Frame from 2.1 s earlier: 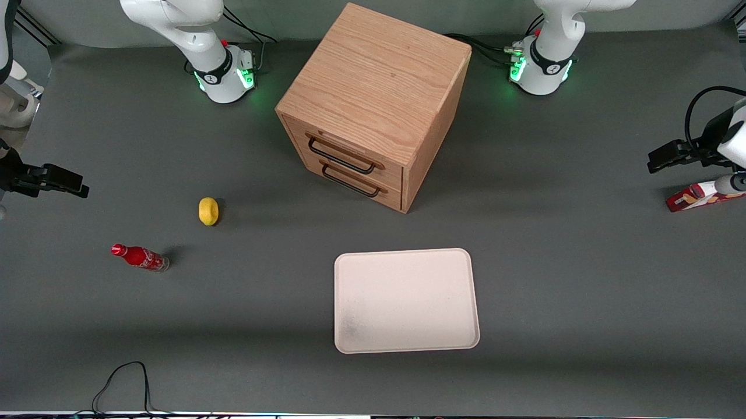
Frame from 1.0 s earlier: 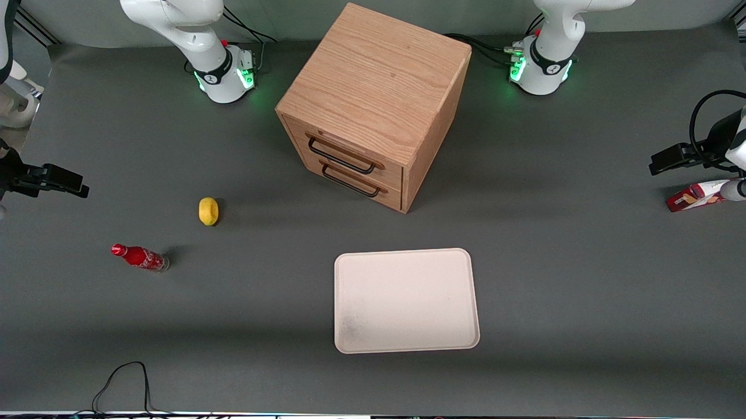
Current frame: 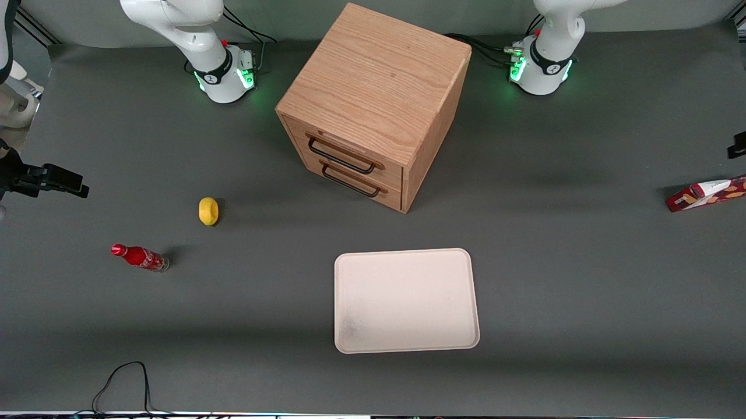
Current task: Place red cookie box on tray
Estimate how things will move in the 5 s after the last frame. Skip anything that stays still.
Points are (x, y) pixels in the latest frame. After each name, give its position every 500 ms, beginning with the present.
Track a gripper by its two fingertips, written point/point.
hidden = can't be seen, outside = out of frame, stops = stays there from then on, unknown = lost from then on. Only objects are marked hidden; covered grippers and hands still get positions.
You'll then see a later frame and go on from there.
gripper: (730, 155)/outside outside outside outside outside (725, 162)/(736, 191) (720, 168)/(730, 197) (716, 172)/(726, 200) (716, 180)/(722, 194) (725, 187)/(725, 188) outside

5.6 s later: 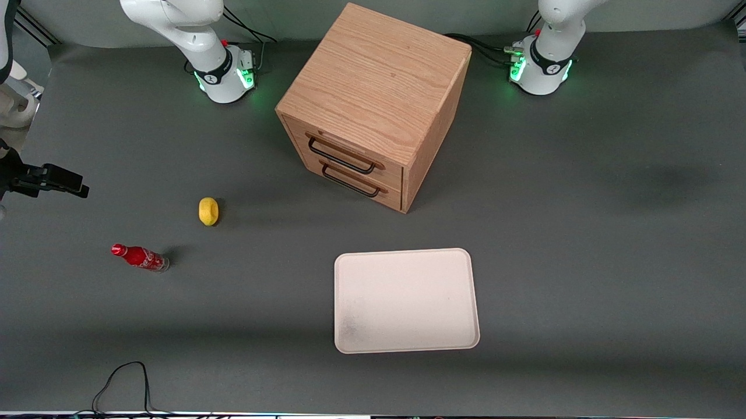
red cookie box: hidden hidden (695, 205) (618, 226) (557, 259) (496, 292) (469, 305) stops
gripper: outside outside (713, 203)/(714, 203) (601, 225)/(602, 225) (500, 252)/(501, 252) (482, 293)/(484, 293) (462, 304)/(463, 304) (463, 309)/(464, 309) (465, 309)/(467, 309) (454, 311)/(480, 307) (469, 310)/(504, 302)

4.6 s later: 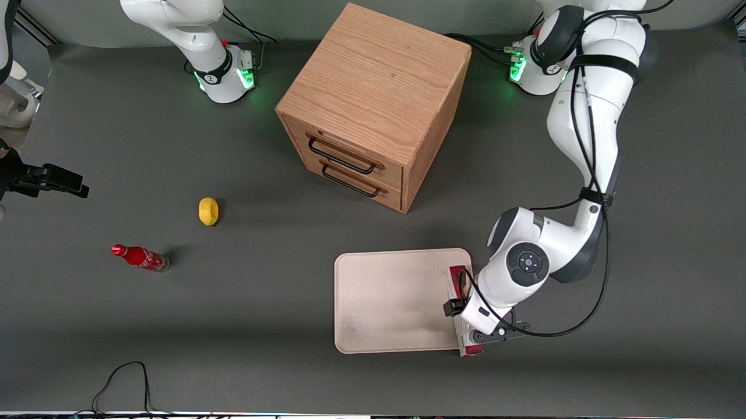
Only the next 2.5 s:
gripper: (452, 313)/(483, 307) (484, 306)/(520, 298) (550, 271)/(593, 266) (629, 225)/(675, 222) (619, 187)/(666, 182) (615, 183)/(662, 178)

